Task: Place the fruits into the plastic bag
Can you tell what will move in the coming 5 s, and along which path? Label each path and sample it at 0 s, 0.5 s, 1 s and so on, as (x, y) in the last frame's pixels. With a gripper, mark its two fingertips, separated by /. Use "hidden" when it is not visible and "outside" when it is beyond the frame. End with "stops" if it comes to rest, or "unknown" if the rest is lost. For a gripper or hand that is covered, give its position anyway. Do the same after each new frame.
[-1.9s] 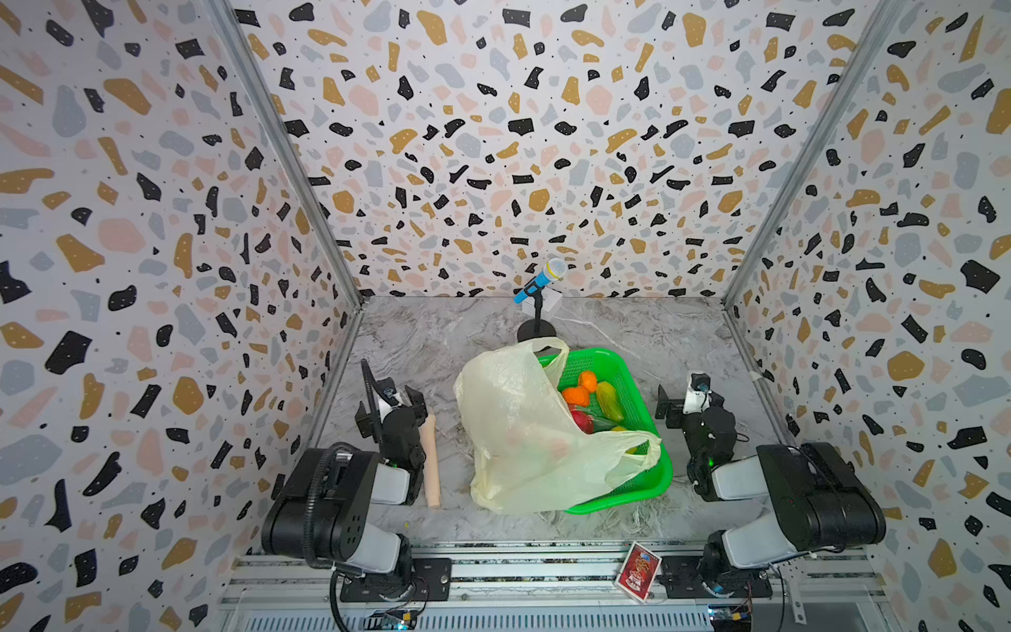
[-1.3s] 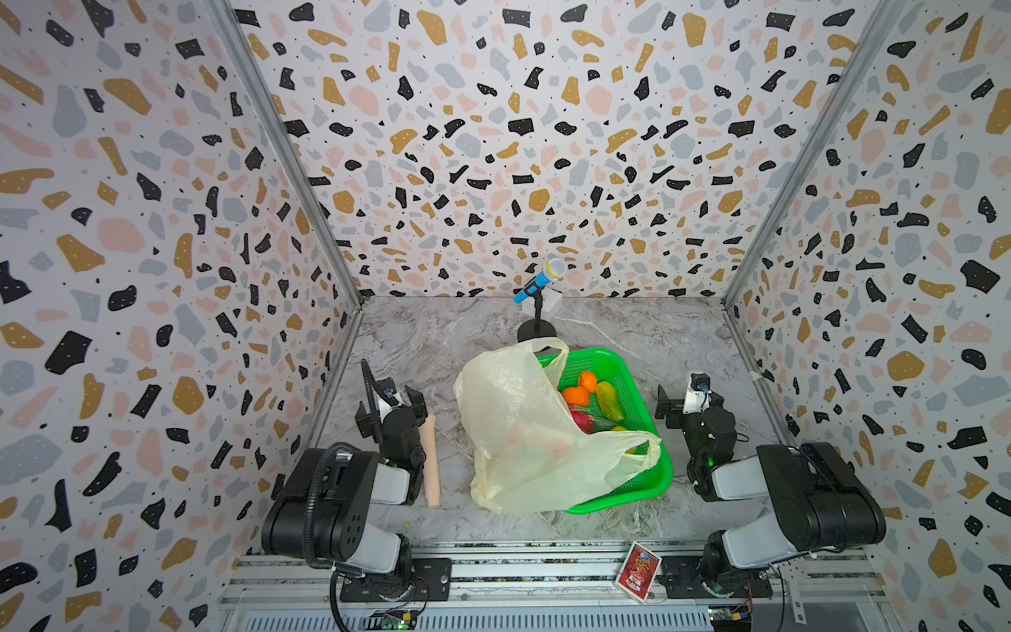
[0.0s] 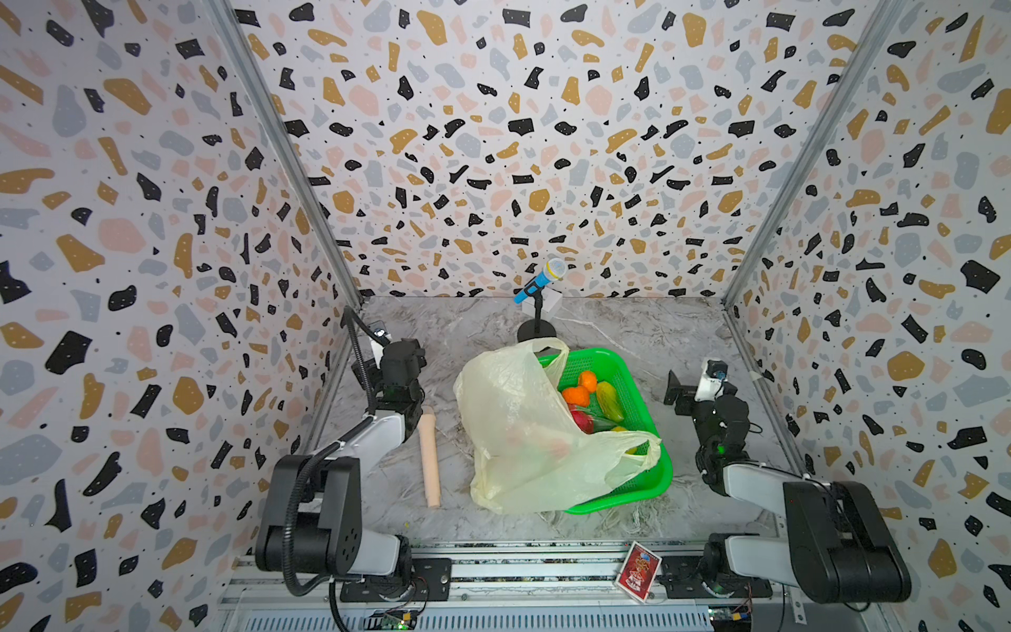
pale yellow plastic bag: (534, 436) (534, 436) (535, 437) (536, 439) (537, 438) (533, 427) (527, 418) (523, 411) (524, 408) (521, 405) (517, 402)
left gripper: (357, 362)/(414, 341) (398, 348)/(453, 332) (503, 350)/(538, 352) (545, 358)/(568, 366) (552, 366)/(561, 370) (537, 361)/(542, 364) (522, 361)/(526, 365) (506, 359)/(509, 362) (493, 356)/(496, 359) (484, 351)/(488, 354) (486, 348)/(489, 351)
right gripper: (671, 371)/(730, 381) (630, 370)/(682, 374) (637, 378)/(688, 381) (640, 381)/(690, 384) (639, 381)/(689, 384) (609, 384)/(656, 380) (568, 392)/(608, 380) (552, 392)/(587, 377) (567, 376)/(603, 364) (582, 369)/(620, 360) (581, 431)/(613, 414)

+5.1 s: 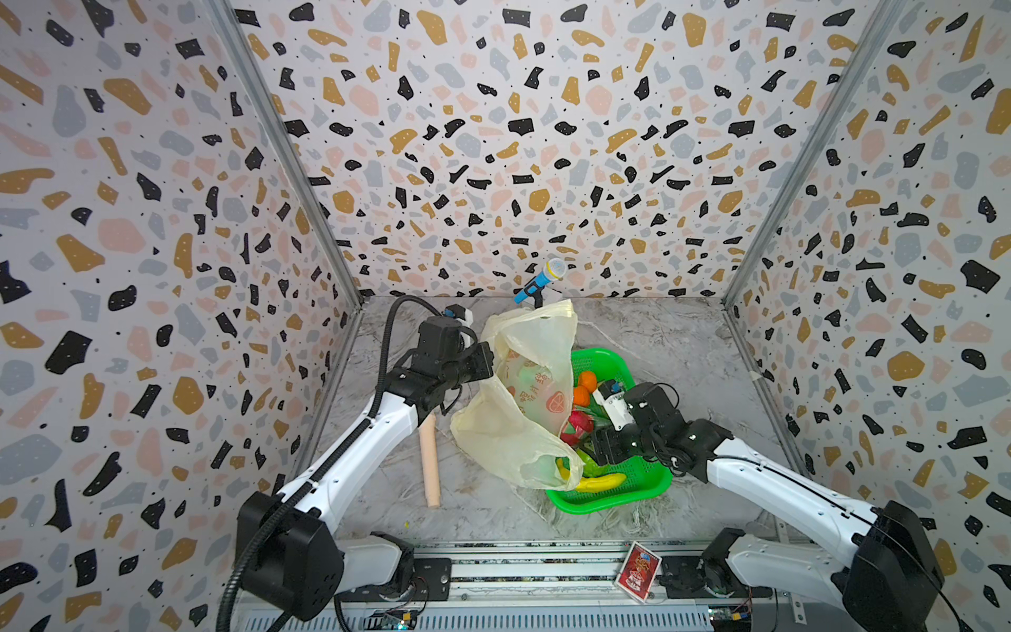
round green fruit: (592, 458) (592, 458) (592, 454) (591, 431) (546, 388) (509, 390) hidden hidden hidden hidden hidden
right gripper: (580, 446)/(610, 427) (578, 458)/(605, 444) (581, 458)/(603, 443) (580, 438)/(604, 422) (534, 397)/(558, 381) (502, 403)/(521, 384) (496, 405)/(517, 381) (516, 414)/(542, 391) (577, 409)/(613, 396) (597, 423)/(633, 416) (599, 437)/(634, 427)

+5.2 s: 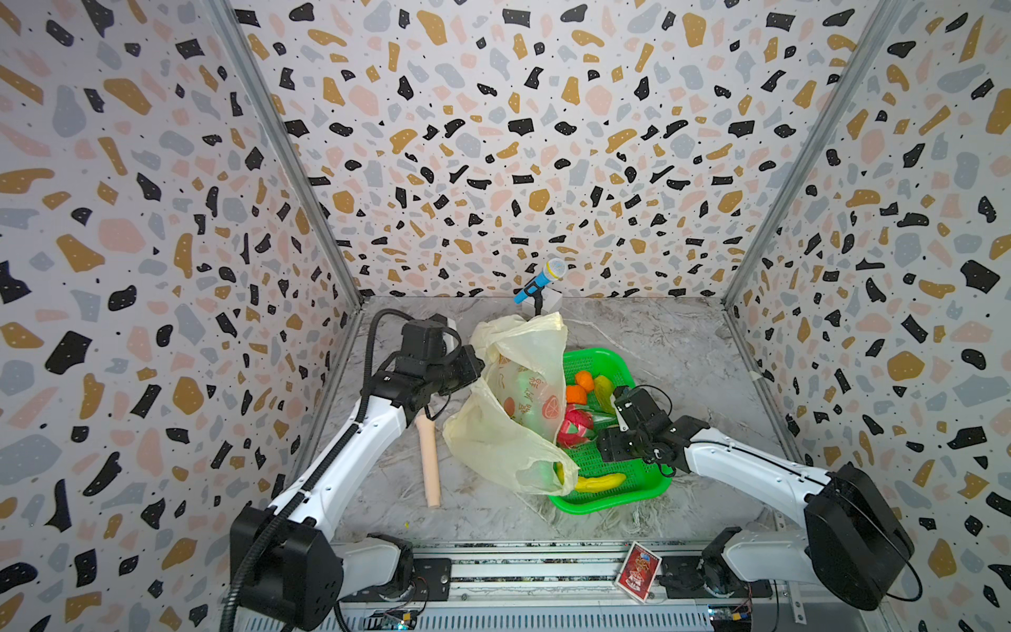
yellow lemon: (619, 438) (618, 438) (608, 424) (567, 402) (520, 400) (511, 404) (506, 408) hidden hidden hidden hidden
yellow banana: (591, 480) (591, 480) (591, 480) (591, 480) (591, 480) (591, 480) (591, 480) (591, 480) (593, 480) (596, 480) (605, 454)
right gripper: (599, 442)/(633, 431) (599, 445)/(631, 432) (597, 430)/(622, 418) (557, 410)/(582, 395) (512, 409)/(537, 391) (510, 413)/(536, 391) (524, 419)/(553, 396) (581, 430)/(618, 411) (582, 461)/(611, 444) (578, 483)/(600, 469) (590, 458)/(611, 445)

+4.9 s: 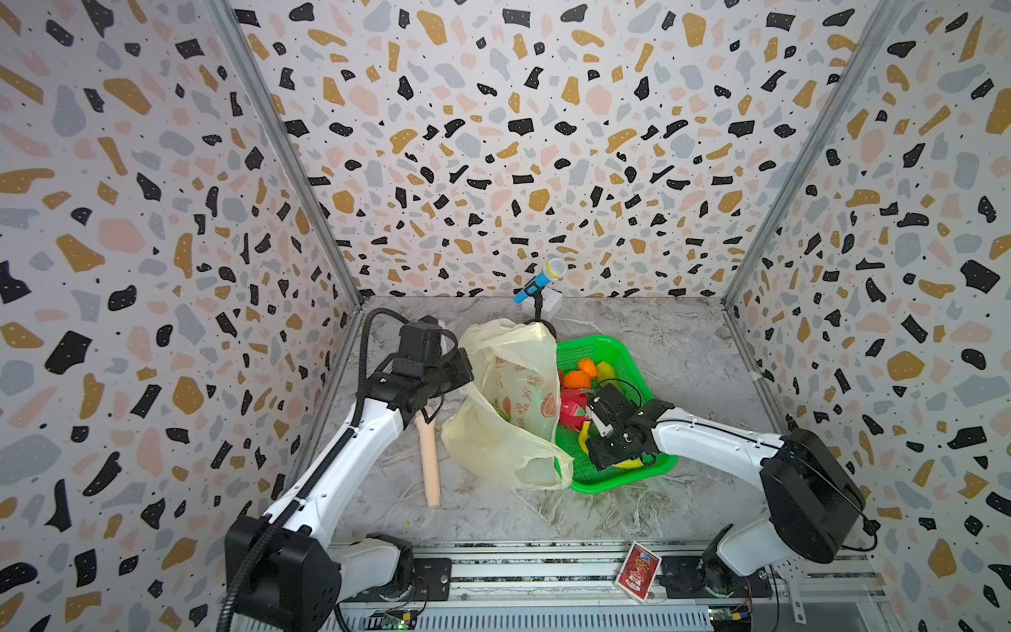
yellow banana: (605, 453) (606, 456) (602, 447) (578, 411) (523, 404) (511, 410) stops
right gripper: (592, 460)/(613, 446) (585, 454)/(607, 442) (583, 441)/(598, 433) (561, 401)/(577, 395) (504, 396)/(519, 388) (491, 395)/(512, 382) (506, 400)/(535, 380) (553, 398)/(582, 382) (600, 374)/(629, 369) (597, 383)/(624, 378) (597, 382)/(619, 376)

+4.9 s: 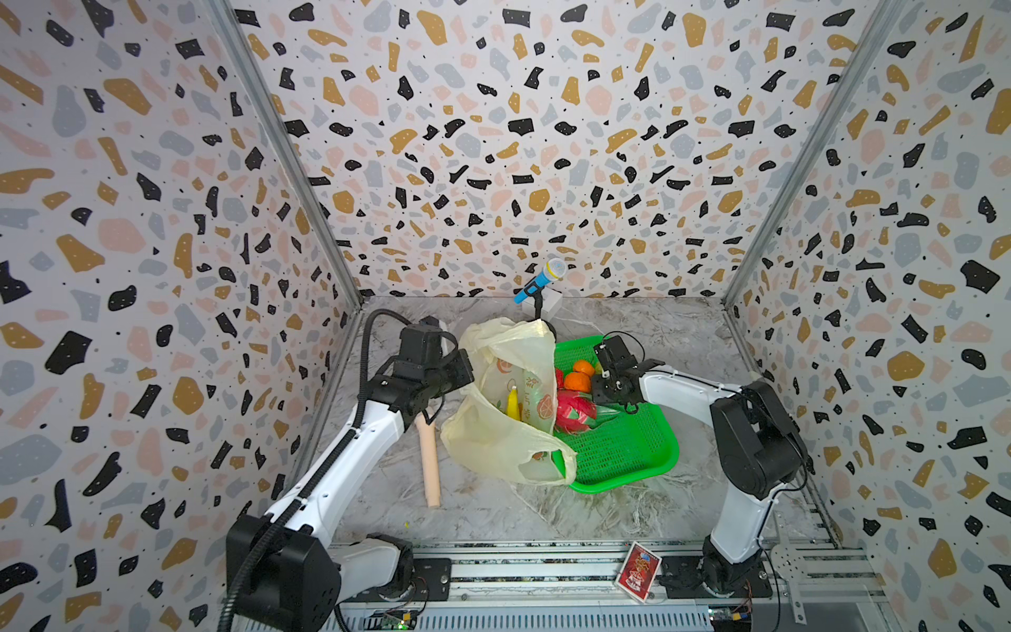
yellow-green mango: (607, 379) (611, 361) (579, 377) (536, 406) (513, 394) (497, 391) stops
right gripper: (596, 384)/(618, 378) (603, 373)/(624, 367) (576, 399)/(598, 390) (539, 428)/(559, 414) (516, 416)/(535, 401) (499, 408)/(518, 393) (500, 409)/(522, 389) (528, 401)/(555, 381) (583, 376)/(616, 367) (567, 368)/(596, 358) (568, 382)/(590, 368)

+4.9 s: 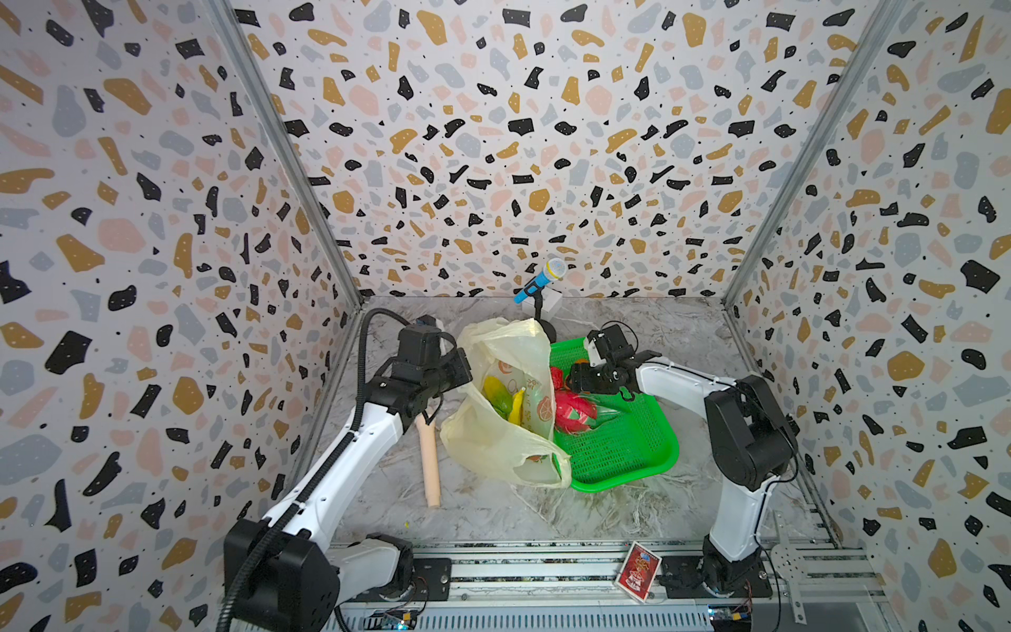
large orange: (577, 382) (580, 379) (585, 379) (528, 408) (498, 386) (499, 369) stops
right gripper: (567, 382)/(589, 368) (572, 382)/(591, 370) (579, 381)/(602, 370) (523, 414)/(543, 397) (491, 389)/(512, 374) (501, 385)/(524, 365) (529, 390)/(559, 374) (593, 367)/(622, 358) (575, 373)/(596, 358) stops

